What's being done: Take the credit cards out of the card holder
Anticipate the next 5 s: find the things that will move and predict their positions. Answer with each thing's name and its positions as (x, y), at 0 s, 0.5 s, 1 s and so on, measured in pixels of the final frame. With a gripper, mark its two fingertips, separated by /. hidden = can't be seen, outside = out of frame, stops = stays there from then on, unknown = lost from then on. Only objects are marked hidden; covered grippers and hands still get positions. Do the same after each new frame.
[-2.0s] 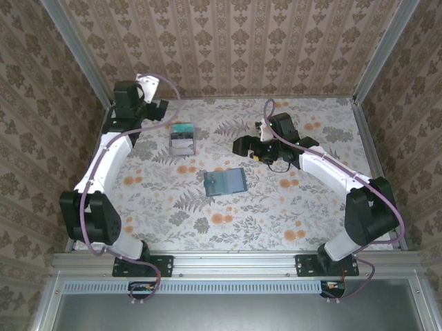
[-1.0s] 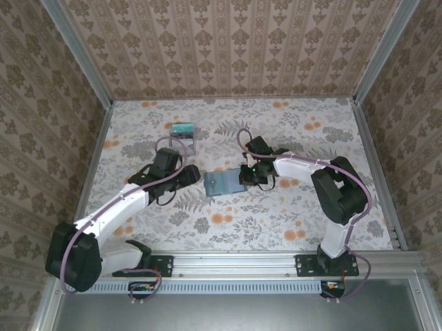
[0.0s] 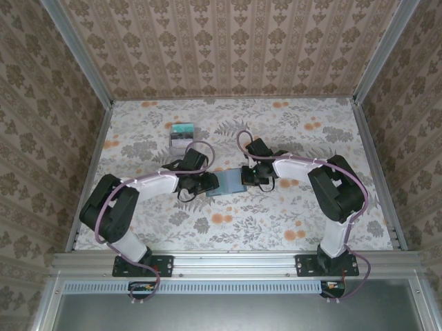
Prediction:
teal credit card: (215, 183) (216, 182) (217, 182) (218, 182) (219, 182) (219, 181) (219, 181) (219, 181) (221, 181) (224, 180) (225, 179)
robot's left gripper: (207, 188)/(216, 185) (209, 188)/(218, 186) (212, 188)/(227, 184) (213, 185)/(232, 182) (208, 182)/(223, 180) (209, 188)/(214, 187) (210, 188)/(214, 187) (210, 188)/(214, 188) (208, 188)/(213, 187) stops
robot's right gripper: (244, 183)/(244, 183) (244, 183)/(244, 183) (244, 183)/(244, 183) (244, 183)/(244, 183) (243, 180)/(245, 180) (229, 177)/(232, 178) (224, 181)/(227, 182) (222, 182)/(225, 182) (225, 181)/(225, 181) (227, 179)/(231, 181) (226, 181)/(226, 181)

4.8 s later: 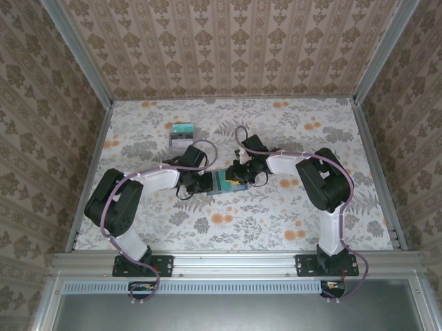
blue card holder: (227, 181) (227, 181) (239, 177) stops
teal credit card: (224, 180) (227, 178) (244, 171) (244, 164) (234, 151) (232, 149) (229, 148) (221, 149) (200, 146) hidden hidden
black credit card: (216, 181) (216, 181) (229, 176) stops
robot's left gripper: (210, 189)/(210, 189) (209, 189)/(211, 188) (205, 184)/(210, 183) (207, 171)/(217, 168) (218, 157)/(222, 153) (222, 150)/(224, 148) (223, 147)/(223, 147) (217, 150)/(217, 150) (193, 145)/(193, 145) (176, 137)/(176, 137) (178, 132)/(178, 132)
robot's right gripper: (225, 180)/(228, 181) (230, 178)/(231, 178) (245, 170)/(246, 170) (249, 166)/(250, 166) (237, 149)/(237, 149) (234, 148)/(234, 149) (233, 149)/(235, 152) (232, 149)/(243, 157) (237, 146)/(252, 153) (240, 146)/(255, 153) (241, 146)/(258, 152)

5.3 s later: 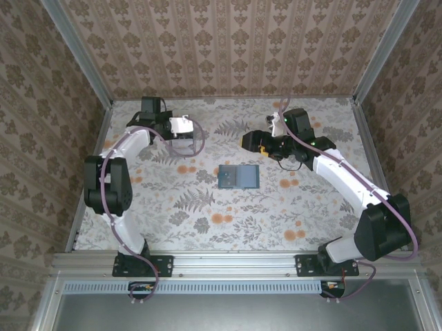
robot's left gripper: (179, 125)/(179, 125) (182, 130)/(182, 130) (180, 124)/(181, 130) (177, 110)/(182, 127) (146, 85)/(170, 97) (128, 115)/(149, 109) (180, 165)/(195, 160) (208, 179)/(221, 176) (217, 179)/(228, 176) (221, 180)/(231, 177) (221, 182)/(232, 180)
robot's right gripper: (241, 144)/(258, 150) (241, 143)/(258, 150) (241, 144)/(258, 151) (240, 143)/(257, 150) (239, 143)/(257, 150) (243, 153)/(265, 158) (258, 179)/(260, 179) stops

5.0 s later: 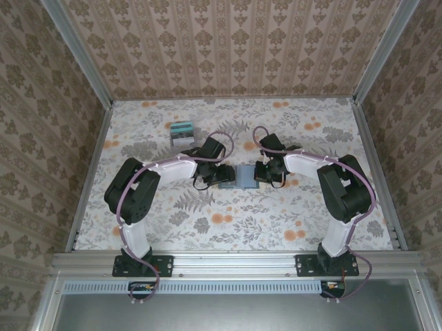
robot's left gripper: (221, 182)/(232, 180) (226, 183)/(238, 181) (228, 178)/(245, 177) (225, 176)/(243, 175) (224, 176)/(228, 176) (221, 181)/(226, 181) stops
robot's right gripper: (258, 180)/(258, 180) (258, 180)/(258, 180) (258, 180)/(258, 180) (257, 178)/(260, 179) (246, 169)/(249, 170) (243, 173)/(246, 174) (239, 174)/(242, 175) (237, 175)/(239, 177) (237, 175)/(237, 176) (241, 176)/(242, 176) (239, 176)/(242, 177)

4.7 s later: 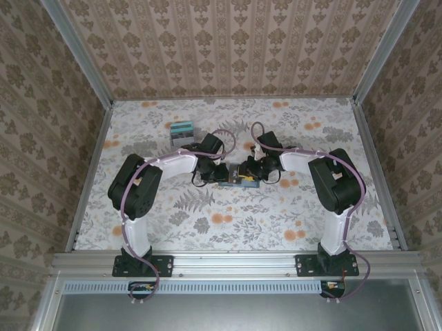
black credit card: (235, 174) (234, 174) (239, 174) (251, 172) (247, 159) (240, 144) (239, 144) (228, 146) (204, 137) hidden hidden
robot's left gripper: (222, 181)/(226, 180) (222, 181)/(226, 180) (222, 181)/(226, 181) (221, 180)/(226, 179) (222, 156)/(229, 153) (232, 146)/(236, 143) (235, 142)/(235, 142) (225, 143)/(225, 143) (181, 134)/(181, 134) (176, 132)/(176, 132) (181, 130)/(181, 130)
robot's right gripper: (239, 175)/(243, 177) (240, 176)/(240, 176) (246, 175)/(246, 176) (256, 173)/(256, 173) (252, 156)/(253, 156) (246, 146)/(246, 146) (246, 145)/(247, 146) (240, 145)/(254, 152) (243, 142)/(259, 148) stops

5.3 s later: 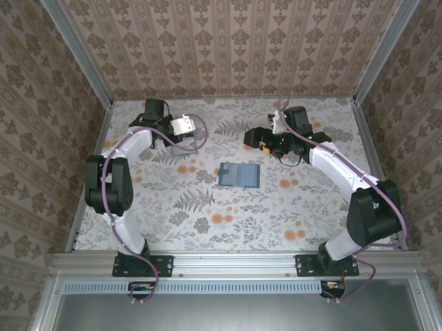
robot's left gripper: (182, 132)/(182, 132) (180, 134)/(180, 134) (179, 131)/(180, 136) (168, 108)/(182, 124) (121, 97)/(148, 96) (154, 142)/(173, 137) (200, 179)/(212, 177) (217, 179)/(227, 178) (221, 180)/(231, 179) (223, 179)/(233, 178) (229, 180)/(239, 179)
robot's right gripper: (243, 141)/(260, 148) (243, 142)/(259, 150) (243, 142)/(259, 150) (241, 146)/(258, 152) (234, 153)/(255, 154) (239, 160)/(261, 162) (254, 176)/(255, 176) (259, 182)/(259, 182) stops

